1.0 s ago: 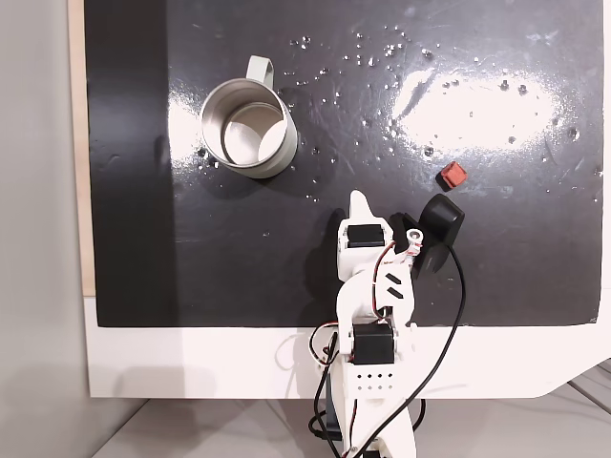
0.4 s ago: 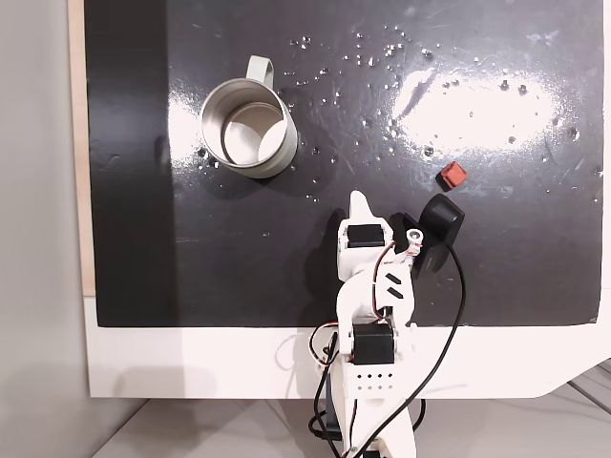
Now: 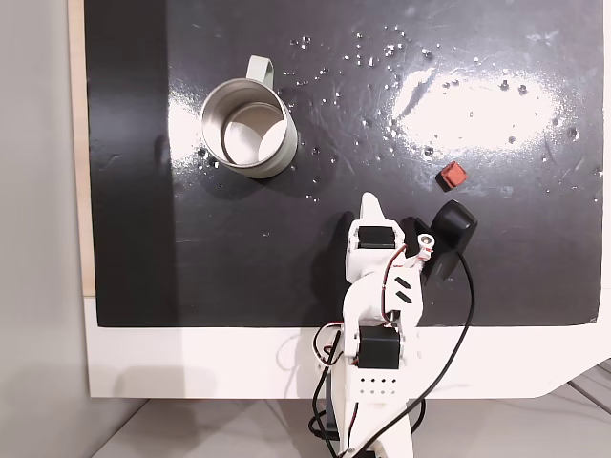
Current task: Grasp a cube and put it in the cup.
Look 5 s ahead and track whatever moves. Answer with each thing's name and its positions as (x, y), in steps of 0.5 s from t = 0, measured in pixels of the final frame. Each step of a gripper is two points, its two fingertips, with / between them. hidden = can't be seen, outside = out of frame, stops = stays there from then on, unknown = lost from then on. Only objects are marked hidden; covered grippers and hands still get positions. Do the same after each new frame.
small red cube: (452, 176) (452, 176) (452, 176) (452, 176) (452, 176) (452, 176) (452, 176) (452, 176) (452, 176) (452, 182) (453, 190)
gripper: (374, 199)/(374, 199) (414, 187)/(414, 187) (462, 178)/(462, 178) (466, 173)/(466, 173) (455, 183)/(456, 182) (455, 195)/(465, 151) (458, 203)/(466, 160) (450, 206)/(457, 166) (447, 203)/(452, 164) (446, 203)/(449, 174) (445, 204)/(447, 190)

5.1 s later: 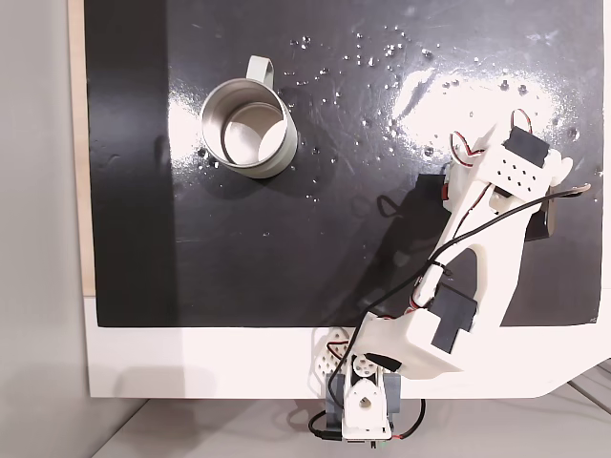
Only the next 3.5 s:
gripper: (445, 204)/(447, 190) (451, 187)/(453, 172) (455, 173)/(458, 155) (461, 143)/(465, 122) (370, 104)/(370, 84) (283, 101)/(278, 82) (241, 125)/(233, 109) (234, 130)/(219, 106)

